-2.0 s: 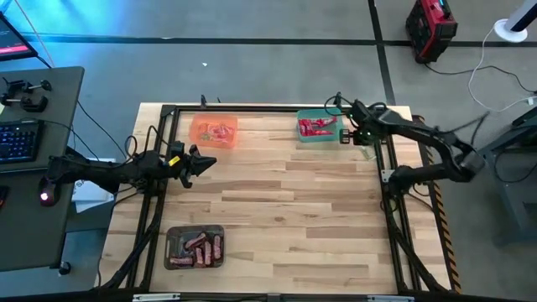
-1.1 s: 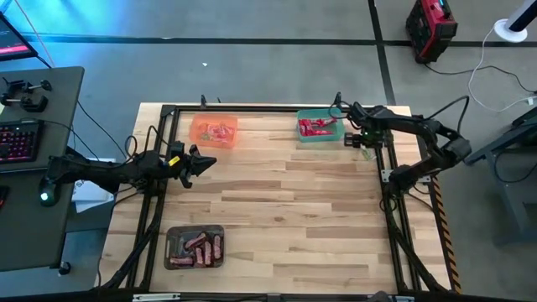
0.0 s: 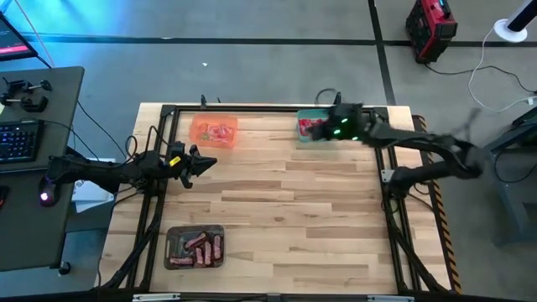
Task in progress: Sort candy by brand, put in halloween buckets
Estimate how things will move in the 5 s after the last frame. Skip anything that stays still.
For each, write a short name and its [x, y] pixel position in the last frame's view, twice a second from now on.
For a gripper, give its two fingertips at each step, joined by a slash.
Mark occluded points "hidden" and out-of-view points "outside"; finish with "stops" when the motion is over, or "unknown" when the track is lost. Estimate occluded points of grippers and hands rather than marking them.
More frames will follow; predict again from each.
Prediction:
small pale green wrapped candy: [307, 131] [256, 130] [222, 131] [213, 132] stops
robot's right gripper: [309, 128]/[309, 128] [248, 138]/[248, 138] [219, 126]/[219, 126] [215, 124]/[220, 122] [236, 133]/[240, 126] [296, 168]/[299, 160] [328, 181]/[327, 172] [335, 175]/[332, 167] [332, 180]/[331, 173] stops

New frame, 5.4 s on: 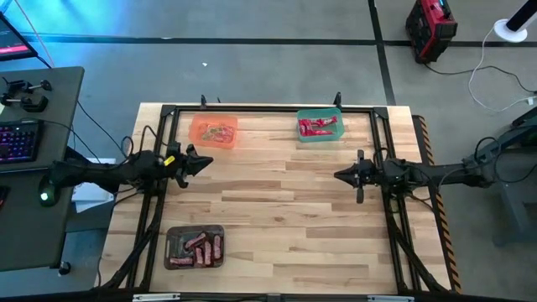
robot's left gripper: [213, 160]/[213, 160] [202, 153]/[202, 153] [202, 158]/[202, 158] [207, 163]/[207, 163] [212, 169]/[212, 169] stops

